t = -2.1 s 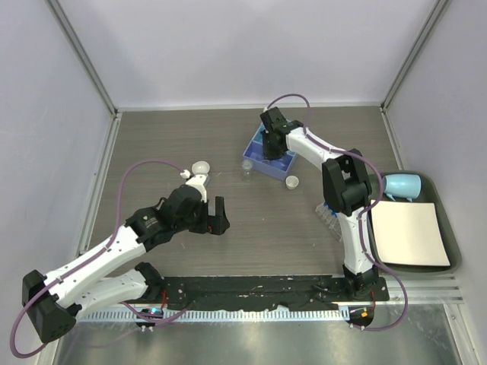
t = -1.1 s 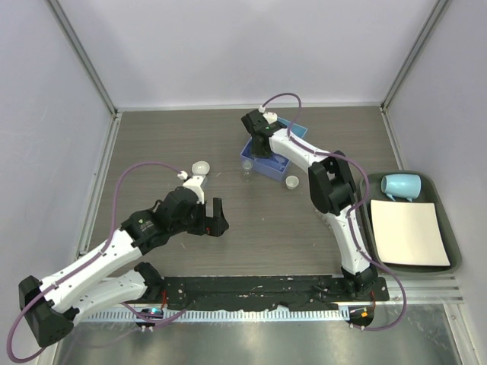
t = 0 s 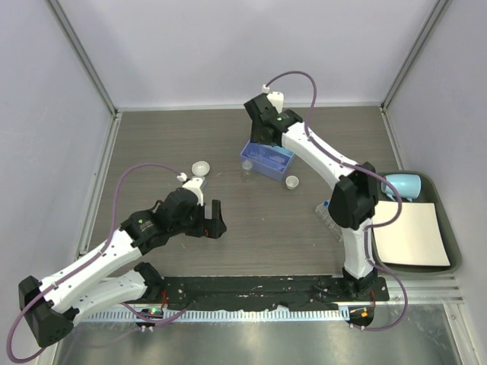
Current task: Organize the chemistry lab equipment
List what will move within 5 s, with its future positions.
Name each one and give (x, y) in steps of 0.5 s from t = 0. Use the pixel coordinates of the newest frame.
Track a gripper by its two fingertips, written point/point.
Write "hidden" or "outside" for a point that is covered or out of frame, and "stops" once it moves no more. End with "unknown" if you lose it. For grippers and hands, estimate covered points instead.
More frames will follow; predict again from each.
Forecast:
small clear glass flask: (247, 170) (247, 170) (247, 170) (247, 170) (247, 170) (246, 170) (245, 171) (241, 172) (242, 164) (265, 161) (275, 161)
robot's left gripper: (200, 224)/(225, 227) (193, 218)/(219, 221) (187, 220)/(212, 223) (187, 222)/(212, 225) (190, 223)/(214, 228) stops
robot's right gripper: (258, 139)/(271, 140) (238, 165)/(263, 162) (229, 175)/(253, 173) (233, 173)/(256, 175) (235, 170)/(257, 173) (236, 169)/(254, 172) (239, 170)/(251, 172) (234, 173)/(247, 175) (234, 152)/(248, 154) (262, 154)/(276, 157) (272, 154)/(285, 157)

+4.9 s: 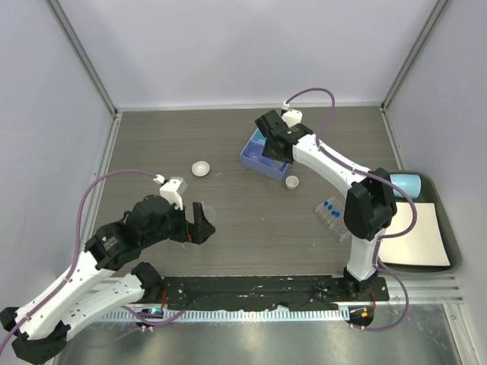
robot's right gripper: (272, 154)/(286, 158) (271, 159)/(284, 162) (269, 163)/(281, 167) (270, 161)/(283, 165) (269, 155)/(286, 161) (241, 140)/(262, 143) (213, 158)/(231, 160) (204, 164)/(219, 167) (203, 169)/(216, 172) (206, 172)/(208, 172) (210, 173)/(210, 173)

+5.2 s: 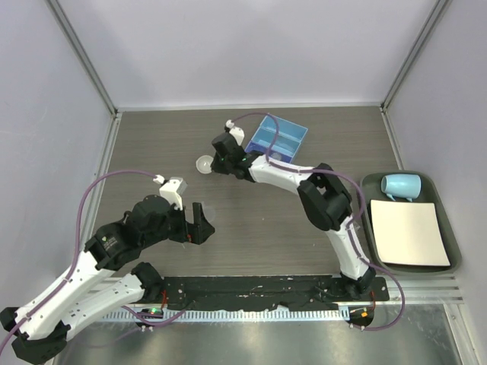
blue three-compartment tray: (275, 148) (275, 148) (275, 148) (275, 148) (273, 150) (260, 164) (247, 178) stops
small clear beaker: hidden (257, 154) (257, 154) (257, 154) (255, 157) (242, 173) (229, 189) stops
small clear glass flask: (275, 160) hidden (275, 160) (275, 160) (274, 162) (262, 179) (250, 196) stops
white evaporating dish: (205, 164) (242, 135) (268, 139) (271, 139) (267, 146) (253, 159) (238, 173) stops
robot's right gripper: (215, 165)/(215, 165) (267, 131)/(267, 131) (280, 142)/(281, 142) (279, 141)/(279, 141) (274, 149)/(275, 149) (260, 169)/(261, 169) (246, 176)/(247, 176) (244, 171)/(247, 171) (245, 174)/(248, 175) (243, 175)/(252, 176) (244, 169)/(255, 170)

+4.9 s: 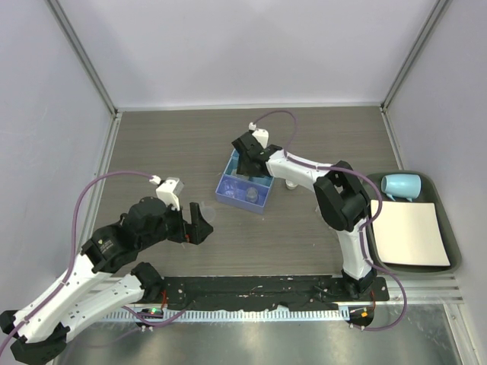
small white crucible: (292, 182) (292, 182) (292, 182) (292, 182) (293, 183) (293, 184) (297, 177) (277, 167) (257, 170) (259, 177) (258, 179)
robot's right gripper: (243, 170)/(255, 172) (254, 153)/(266, 155) (292, 170)/(306, 173) (297, 180)/(309, 184) (295, 182)/(306, 187) (297, 186)/(297, 186) (303, 180)/(304, 180) (272, 164)/(273, 165) (263, 172)/(264, 172) (264, 178)/(265, 178) (263, 178)/(267, 179)

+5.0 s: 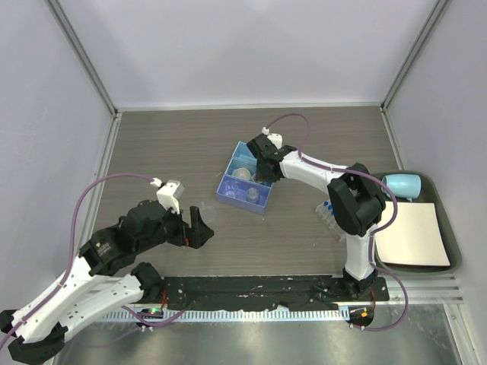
clear round watch glass: (207, 214) (207, 214) (207, 214) (207, 214) (207, 214) (207, 213) (200, 206) (213, 190) (234, 172) (255, 154) (256, 154)
robot's right gripper: (263, 178)/(267, 179) (259, 160)/(265, 160) (216, 175)/(227, 173) (197, 203)/(208, 199) (196, 206)/(206, 201) (203, 204)/(205, 203) (200, 196)/(201, 196) (224, 158)/(225, 158) (261, 137)/(262, 137) (260, 142)/(261, 142) (260, 148)/(261, 149)

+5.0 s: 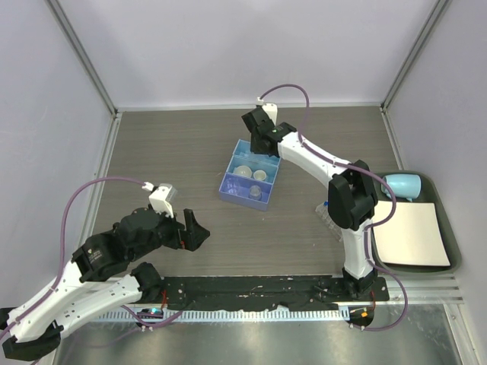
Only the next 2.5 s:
robot's left gripper: (185, 226)/(209, 231) (185, 227)/(210, 232) (185, 227)/(210, 232) (183, 226)/(208, 231) (173, 212)/(201, 217) (166, 193)/(197, 199)
robot's right gripper: (260, 148)/(261, 148) (257, 153)/(261, 153) (252, 152)/(271, 153) (267, 136)/(292, 139) (282, 153)/(310, 155) (296, 149)/(325, 152)

